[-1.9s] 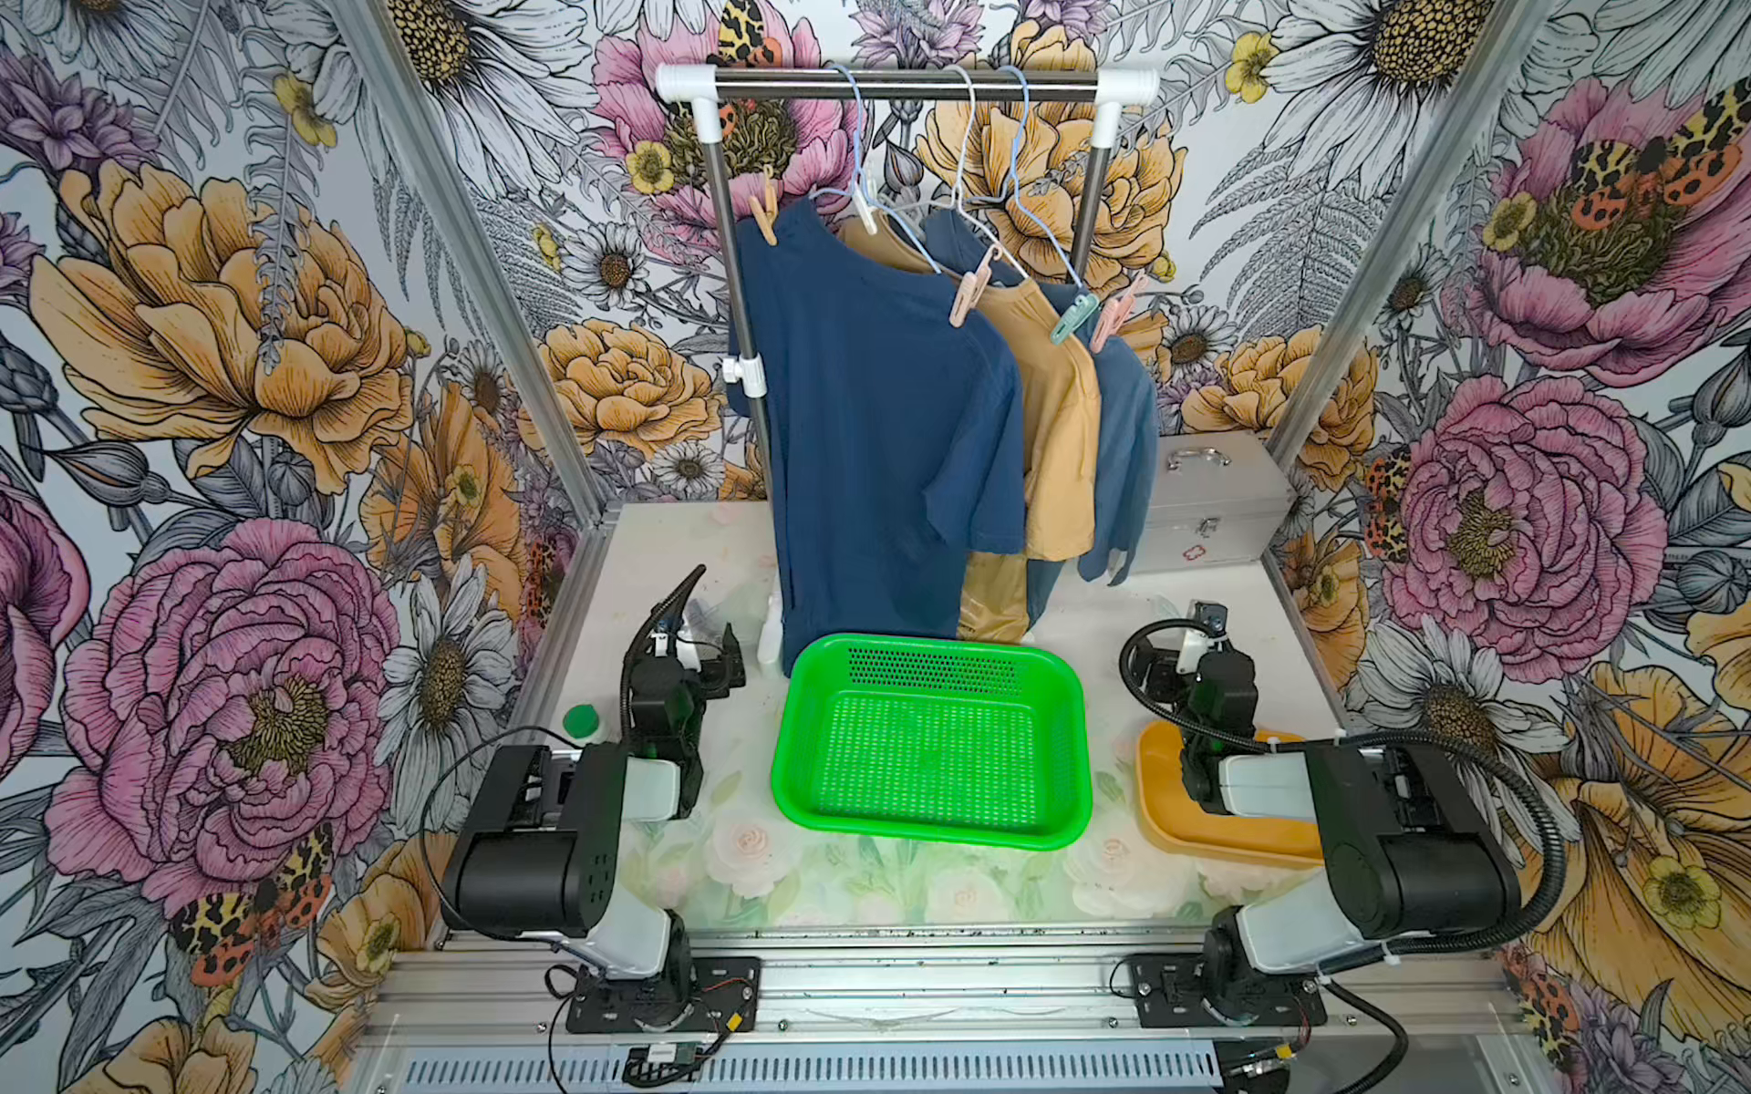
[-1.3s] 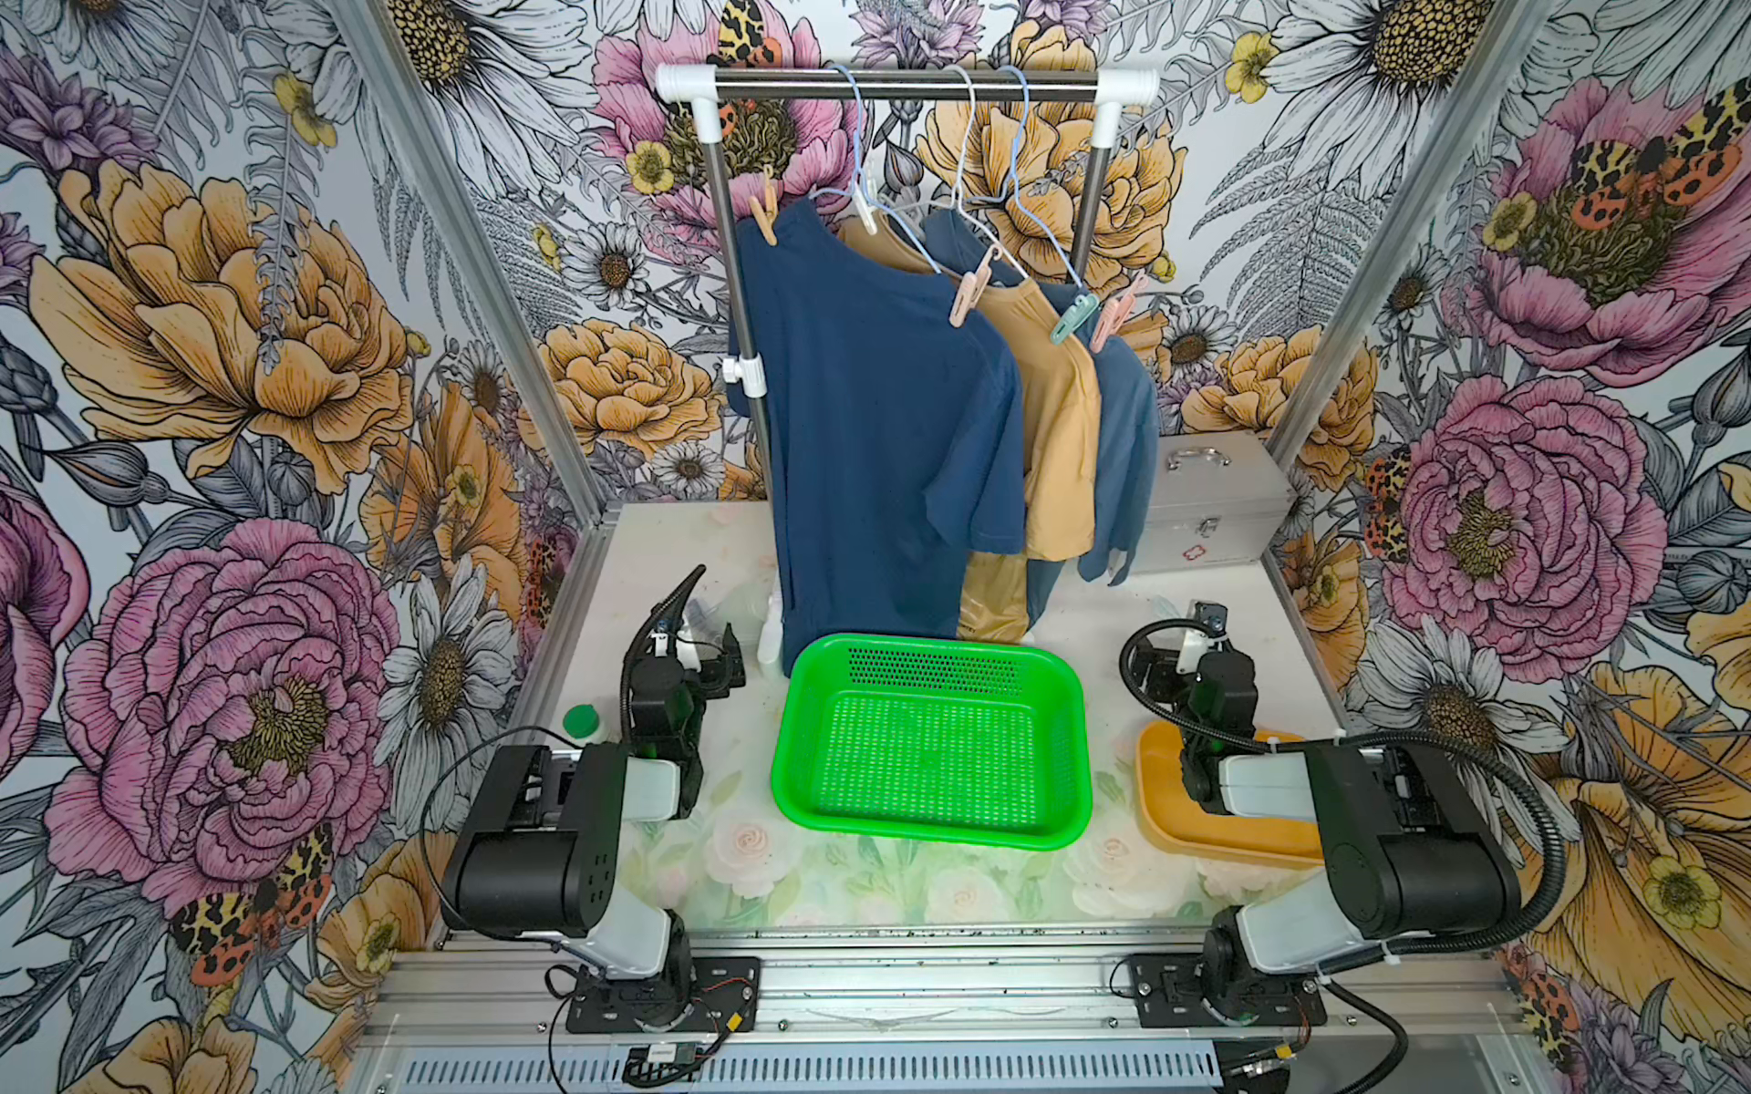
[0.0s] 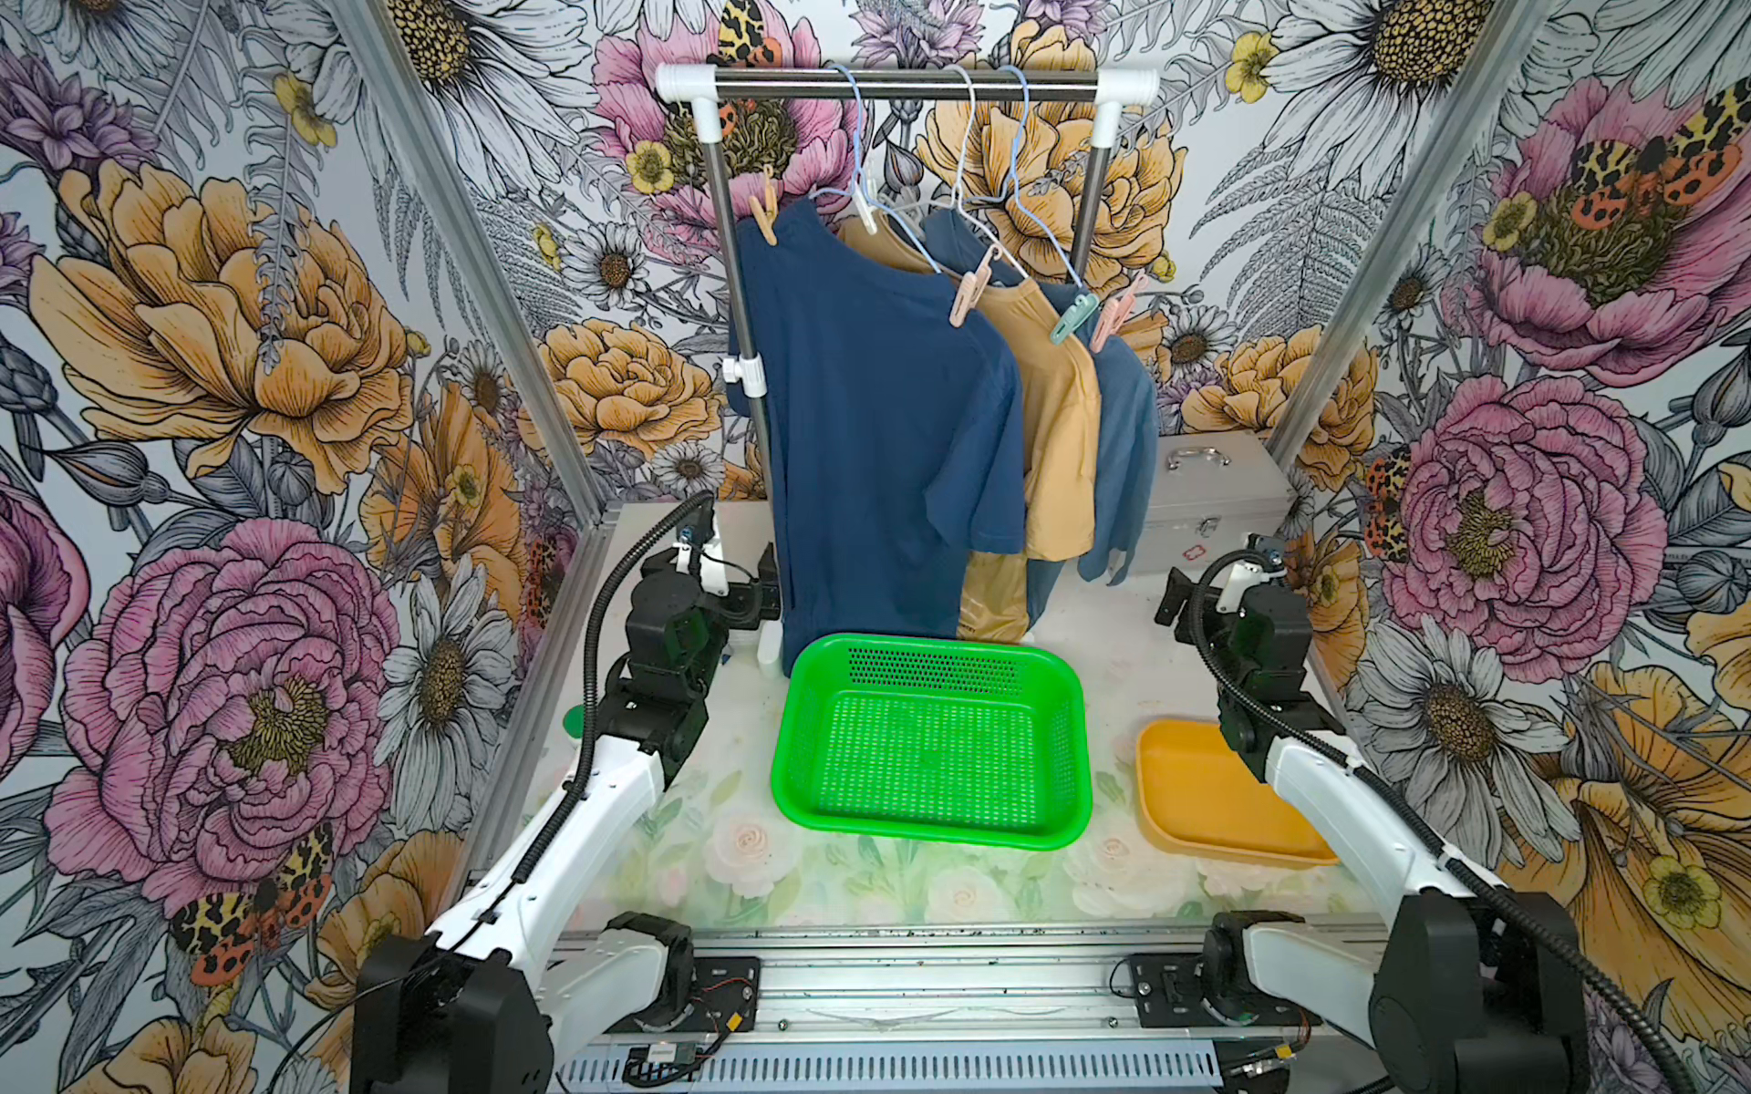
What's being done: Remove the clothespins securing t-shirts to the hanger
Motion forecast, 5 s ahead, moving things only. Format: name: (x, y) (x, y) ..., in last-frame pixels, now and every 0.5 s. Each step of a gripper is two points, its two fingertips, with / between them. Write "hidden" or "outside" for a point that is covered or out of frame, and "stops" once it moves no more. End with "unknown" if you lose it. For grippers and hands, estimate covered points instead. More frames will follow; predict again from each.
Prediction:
slate blue t-shirt: (1053, 410) (1053, 410) (1053, 410) (1053, 410) (1053, 410) (1056, 408) (1070, 399) (1088, 407) (1102, 420) (1107, 427) (1118, 427)
light blue wire hanger: (1029, 224) (1029, 224) (1029, 224) (1029, 224) (1029, 224) (1029, 219) (1056, 213) (1084, 218) (1106, 232) (1115, 237) (1126, 228)
pink clothespin: (1116, 312) (1116, 312) (1116, 312) (1116, 312) (1112, 312) (1113, 309) (1146, 298) (1185, 301) (1207, 323) (1215, 332) (1234, 327)
light grey clothespin: (916, 211) (916, 211) (916, 211) (916, 211) (916, 211) (922, 200) (952, 181) (975, 191) (993, 204) (1001, 211) (1009, 205)
robot's left gripper: (690, 544)/(770, 549) (795, 507)/(871, 527) (886, 501)/(953, 530) (921, 477)/(988, 512) (960, 486)/(1027, 525) (961, 475)/(1028, 515) (966, 456)/(1034, 497) (973, 452)/(1040, 494) (979, 355)/(1053, 402) (945, 236)/(1018, 266) (962, 241)/(1026, 266)
robot's right gripper: (1175, 572)/(1250, 589) (1185, 486)/(1265, 491) (1162, 376)/(1218, 371) (1125, 368)/(1152, 360) (1106, 361)/(1110, 360) (1109, 353)/(1111, 352) (1143, 341)/(1146, 340) (1176, 345)/(1179, 344) (1196, 381)/(1199, 380) (1195, 384)/(1198, 384) (1214, 374)/(1218, 374)

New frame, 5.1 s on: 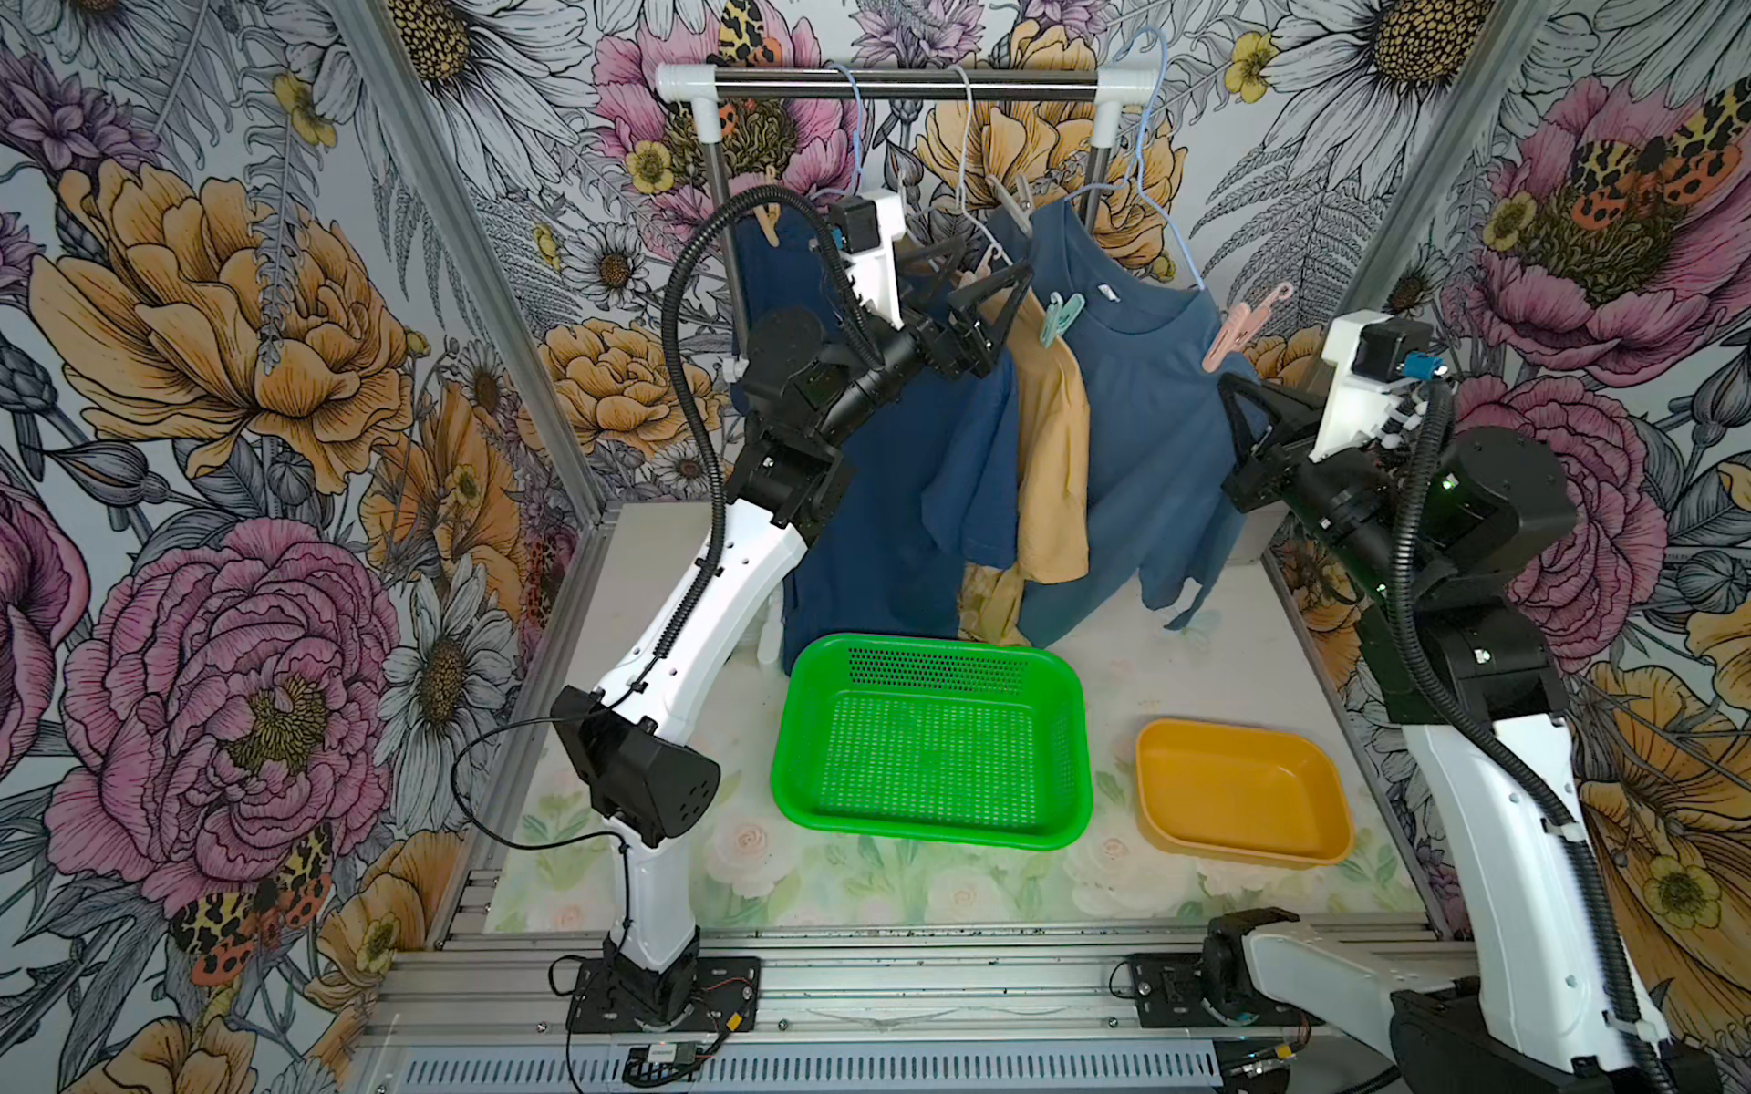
slate blue t-shirt: (1124, 427) (1193, 424) (1376, 459) (1335, 470) (1078, 470) (971, 585) (938, 651) (941, 665) stops
light blue wire hanger: (1133, 224) (1261, 208) (1510, 181) (1464, 186) (1127, 181) (955, 366) (906, 470) (906, 514) (906, 514) (906, 514) (912, 534)
pink clothespin: (1245, 325) (1425, 353) (1683, 443) (1696, 454) (1362, 298) (1124, 429) (1070, 517) (1053, 561) (1051, 559) (1051, 558) (1055, 574)
light grey clothespin: (1012, 202) (1103, 145) (1256, 49) (1138, 44) (897, 137) (815, 372) hidden hidden hidden hidden hidden
robot's left gripper: (962, 242)/(1026, 267) (949, 272)/(1012, 297) (934, 313)/(995, 343) (896, 355)/(956, 390) (816, 401)/(884, 436) (802, 435)/(870, 465) (821, 430)/(888, 459) (850, 429)/(895, 443) (881, 434)/(906, 441) (907, 441)/(910, 442) (905, 464)/(908, 465)
robot's right gripper: (1228, 377)/(1231, 377) (1380, 414)/(1385, 412) (1600, 489)/(1607, 487) (1639, 489)/(1646, 485) (1337, 368)/(1340, 365) (1127, 475)/(1129, 473) (1075, 558)/(1076, 555) (1058, 600)/(1060, 598) (1058, 598)/(1059, 595) (1055, 598)/(1056, 595) (1041, 628)/(1084, 570)

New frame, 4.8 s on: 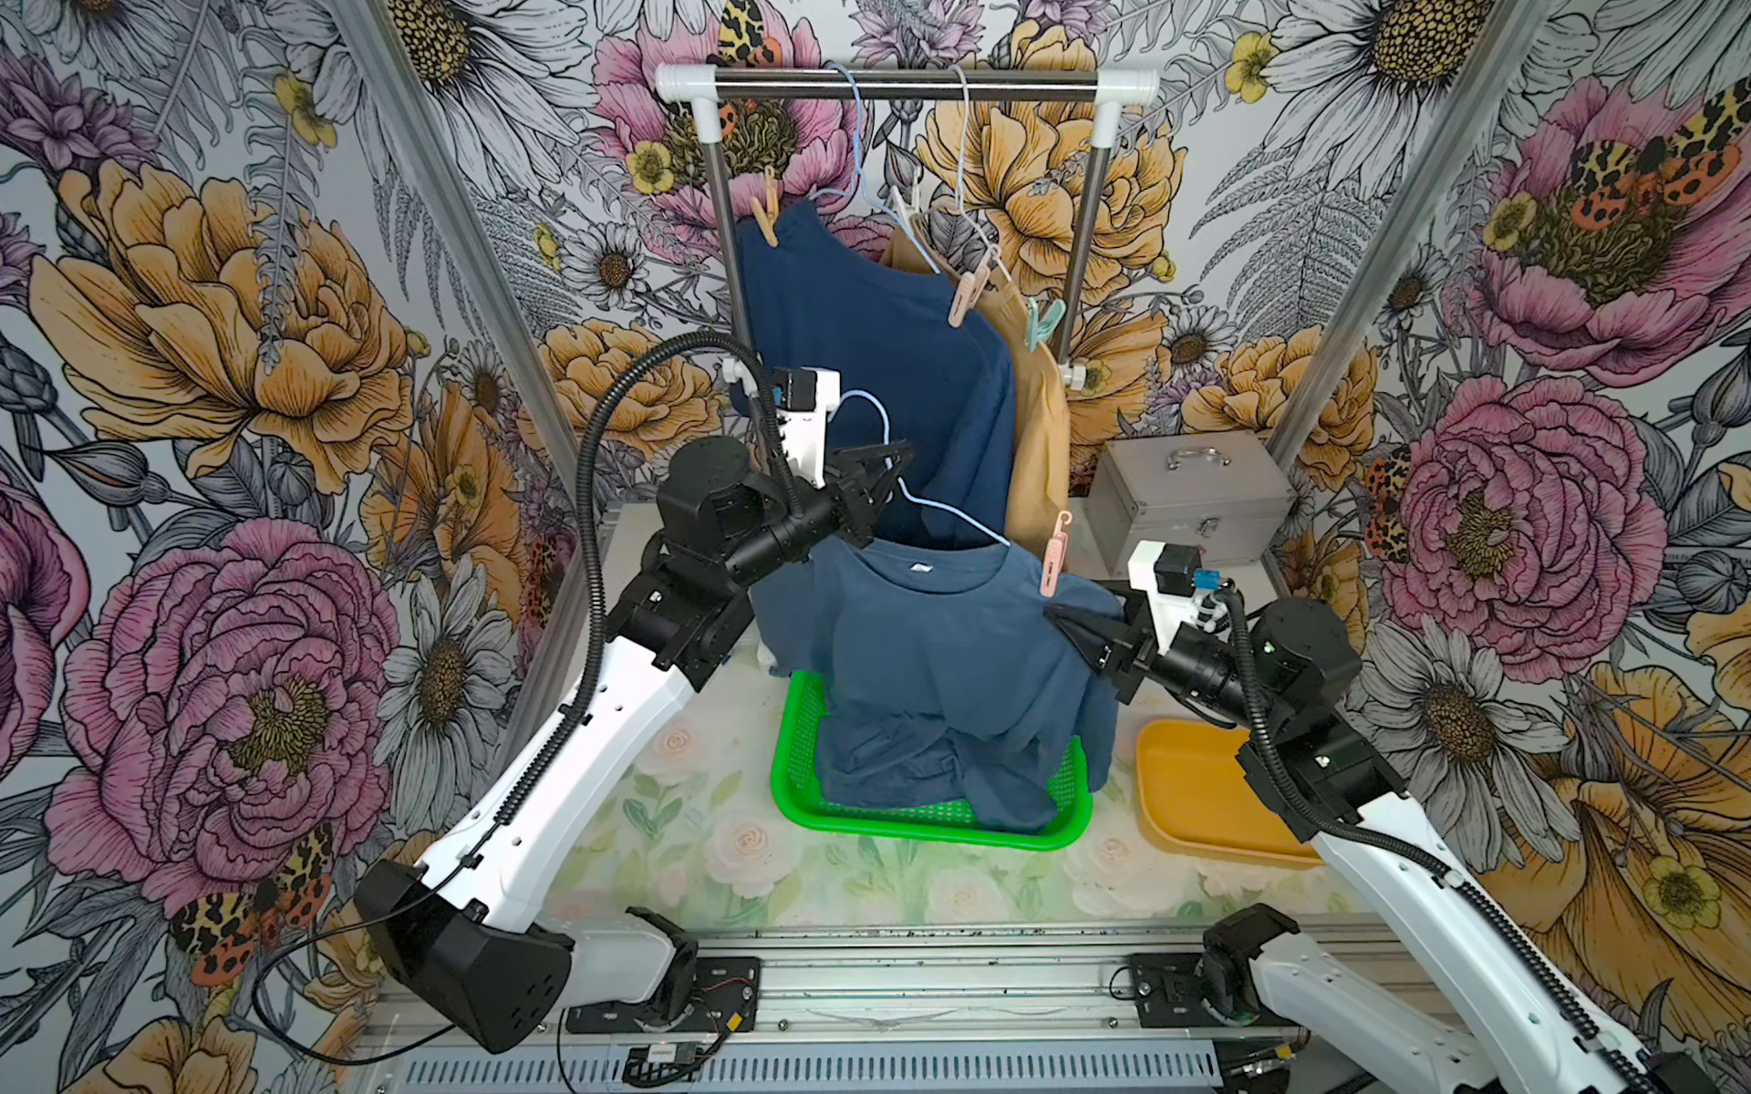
slate blue t-shirt: (938, 665) (925, 689) (928, 703) (929, 712) stops
light blue wire hanger: (908, 517) (916, 561) (920, 585) (921, 602) (919, 607) (921, 606) (925, 604) (927, 604) (935, 606) stops
pink clothespin: (1056, 555) (1053, 602) (1043, 626) (1038, 643) (1040, 648) (1042, 647) (1047, 645) (1055, 641) hidden hidden hidden
robot's left gripper: (906, 448)/(910, 449) (932, 499)/(935, 501) (950, 542)/(952, 546) (945, 554)/(947, 557) (945, 553)/(948, 557) (950, 556)/(952, 559) (953, 554)/(955, 558) (956, 555)/(958, 559) (963, 546)/(965, 550) (973, 555)/(975, 559) (973, 556)/(975, 560)
robot's right gripper: (1044, 609)/(1060, 585) (1064, 623)/(1112, 559) (1047, 658)/(1085, 607) (1035, 670)/(1067, 615) (1023, 663)/(1044, 620) (1029, 660)/(1041, 635) (1034, 657)/(1041, 641) (1045, 652)/(1052, 637) (1103, 650)/(1113, 636) (1199, 745)/(1213, 732) (1222, 779)/(1235, 766)

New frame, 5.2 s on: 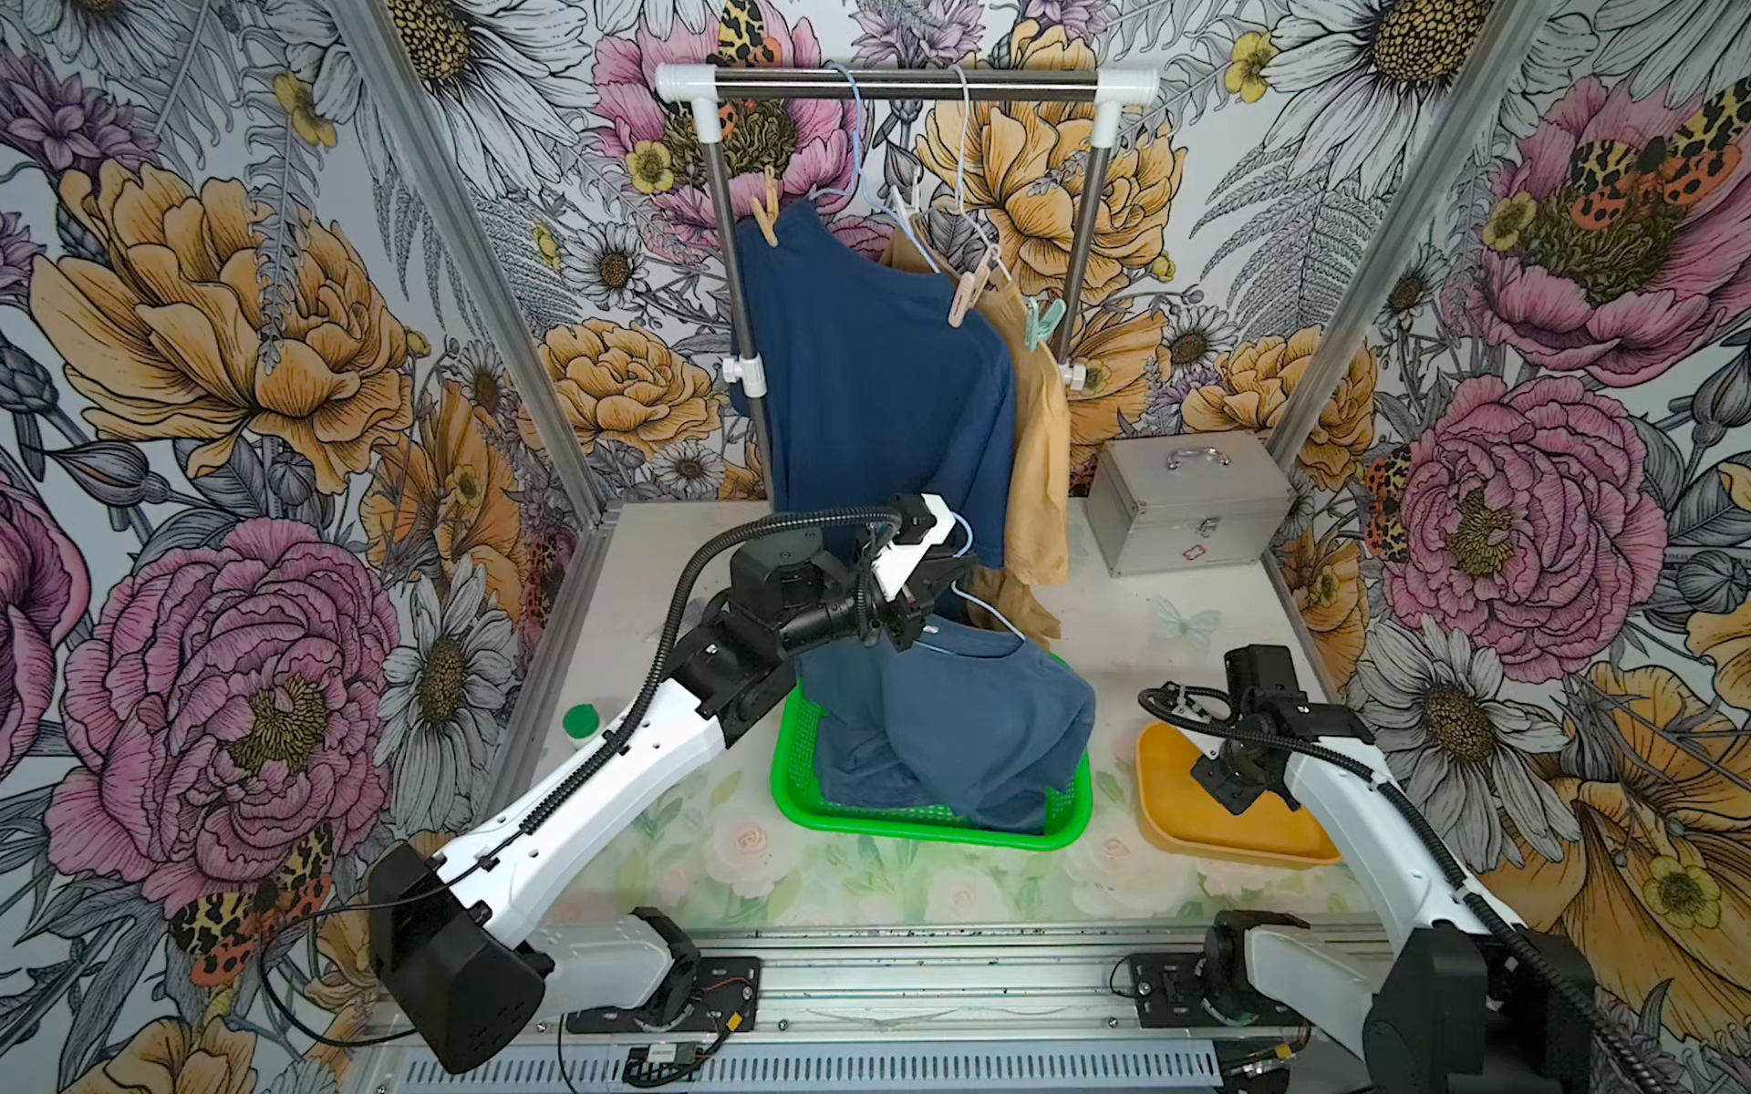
robot's left gripper: (973, 557)/(975, 560) (971, 555)/(974, 558) (971, 555)/(974, 558) (972, 555)/(974, 559) (972, 556)/(974, 560) (971, 560)/(974, 563) (973, 560)/(976, 563) (982, 533)/(985, 536) (986, 528)/(988, 531) (984, 527)/(987, 530) (962, 513)/(984, 536)
robot's right gripper: (1218, 781)/(1231, 768) (1212, 775)/(1226, 762) (1194, 743)/(1212, 734) (1166, 750)/(1185, 741) (1162, 767)/(1185, 756) (1160, 745)/(1203, 725) (1126, 640)/(1175, 612) (1004, 618)/(1037, 579) (951, 586)/(965, 562) (939, 566)/(944, 556) (941, 560)/(941, 558)

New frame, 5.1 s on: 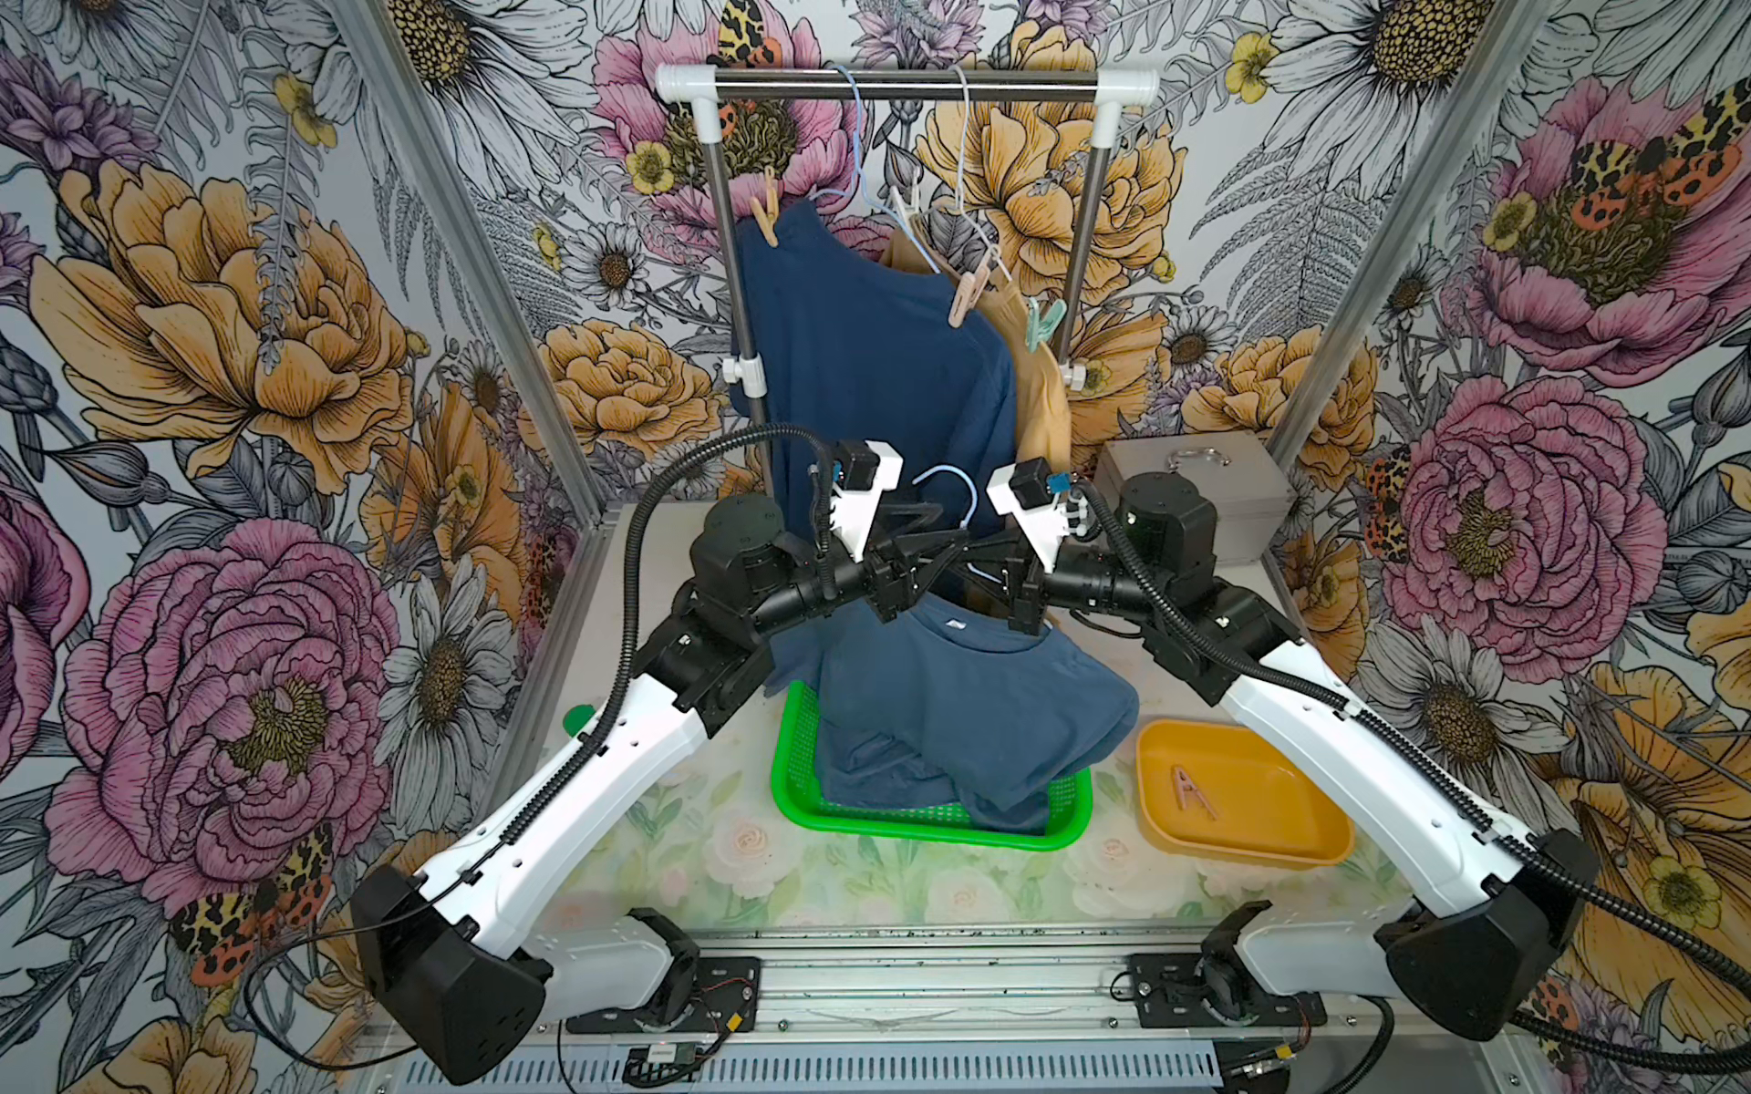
slate blue t-shirt: (949, 700) (961, 689) (972, 697) (985, 722) (985, 722) (985, 722) (985, 722) (982, 722) (971, 733) (960, 747) (944, 749)
light blue wire hanger: (958, 577) (971, 573) (981, 592) (990, 629) (990, 632) (993, 635) (993, 635) (988, 629) (963, 629) (958, 643) (939, 652)
light grey clothespin: hidden (840, 572) (849, 595) (865, 640) (865, 643) (867, 645) (865, 643) (843, 624) (859, 637) (881, 654) (899, 665)
robot's left gripper: (941, 509)/(967, 536) (816, 494)/(854, 527) (810, 551)/(846, 603) (854, 605)/(877, 663) (861, 618)/(878, 665) (867, 631)/(875, 656) (865, 634)/(870, 648) (835, 617)/(841, 631) (853, 630)/(859, 644) (873, 644)/(879, 659) (896, 660)/(902, 675)
robot's right gripper: (944, 558)/(945, 556) (955, 531)/(956, 528) (959, 590)/(960, 587) (965, 613)/(965, 610) (965, 616)/(965, 613) (966, 618)/(967, 615) (967, 618)/(967, 615) (961, 616)/(961, 614) (925, 620)/(926, 618) (921, 634)/(922, 632) (915, 642)/(916, 640)

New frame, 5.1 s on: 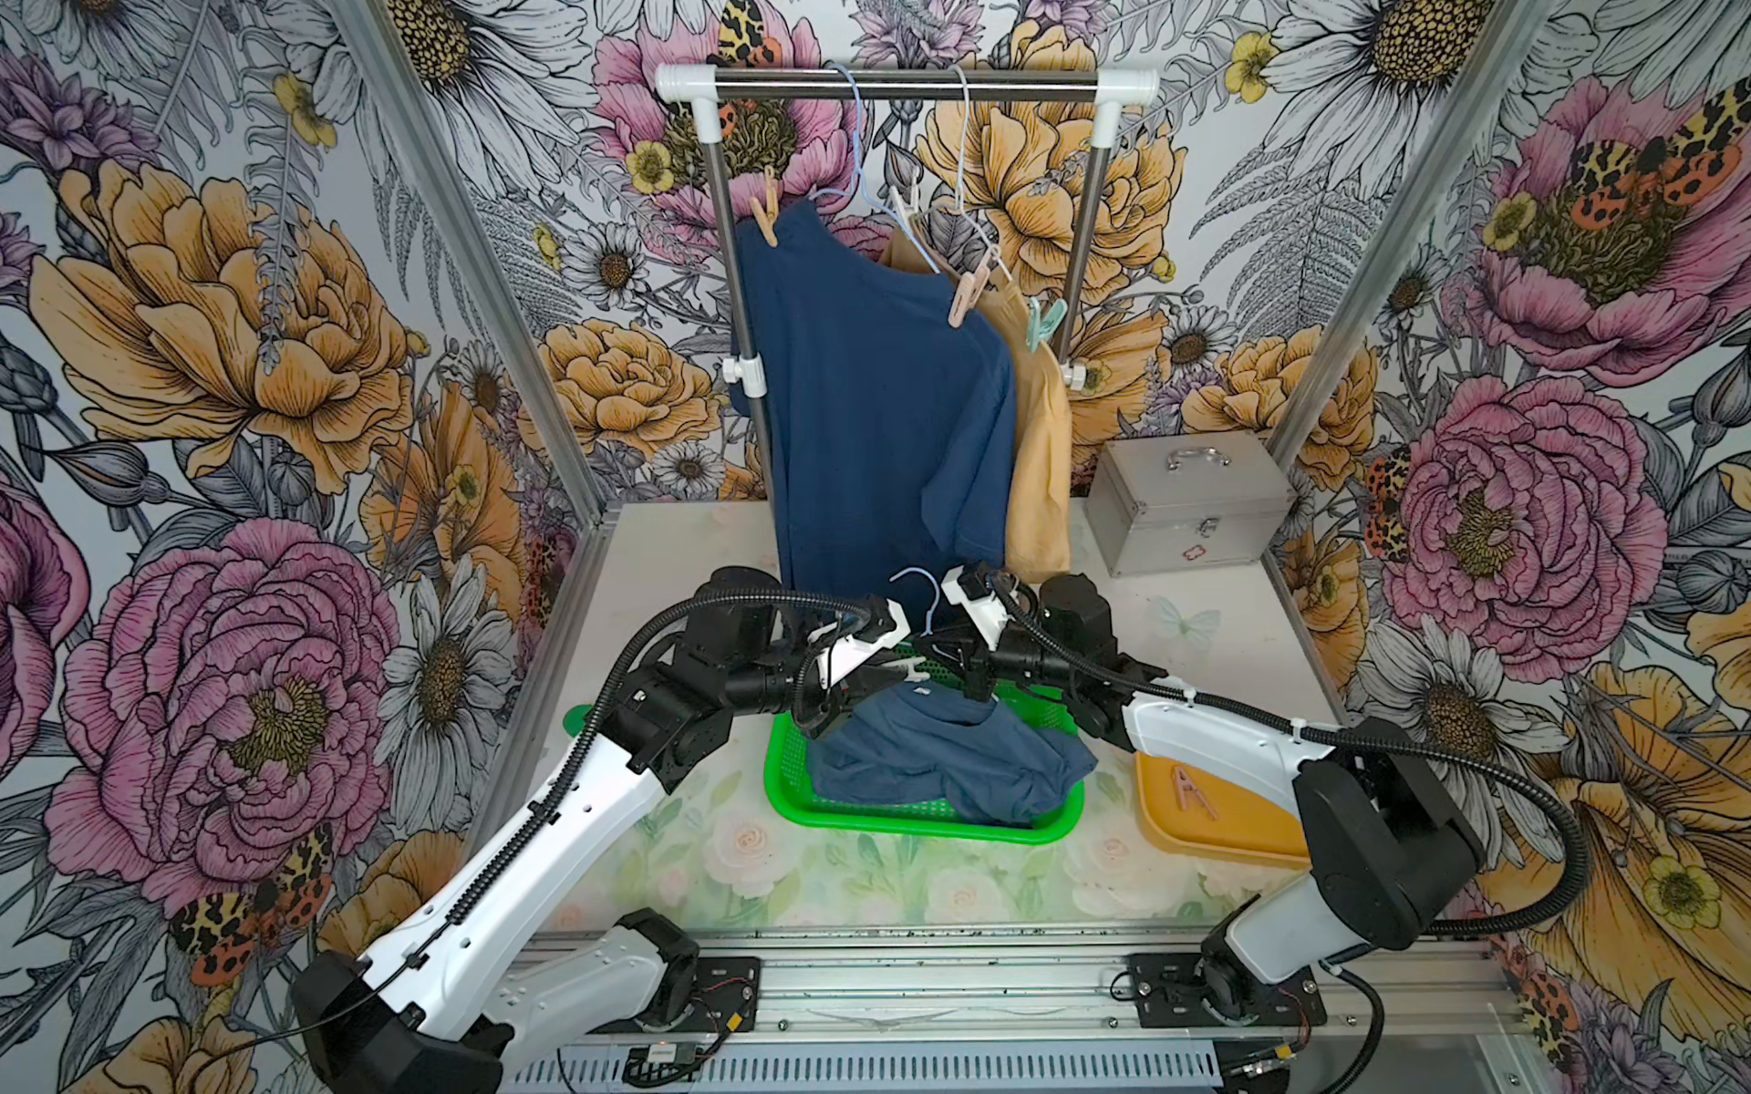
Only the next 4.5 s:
slate blue t-shirt: (941, 749) (919, 749) (918, 747) (915, 741) (911, 735) (911, 733) (911, 733) (911, 733) (906, 736) (914, 748)
light grey clothespin: (903, 667) (911, 671) (925, 667) (942, 655) (942, 647) (932, 640) (925, 637) (933, 635) (982, 632) hidden
robot's left gripper: (898, 661)/(903, 676) (901, 664)/(907, 677) (916, 660)/(922, 672) (932, 642)/(940, 651) (926, 635)/(935, 642) (931, 629)/(939, 636) (928, 626)/(937, 632) (921, 619)/(945, 635) (905, 598)/(933, 617) (957, 648)/(982, 685)
robot's right gripper: (913, 644)/(914, 642) (920, 682)/(930, 665) (975, 685)/(998, 654) (950, 691)/(976, 652) (941, 665)/(967, 630) (931, 641)/(948, 616) (930, 637)/(936, 625) (939, 633)/(945, 622) (993, 635)/(1000, 624) (1120, 675)/(1129, 665)

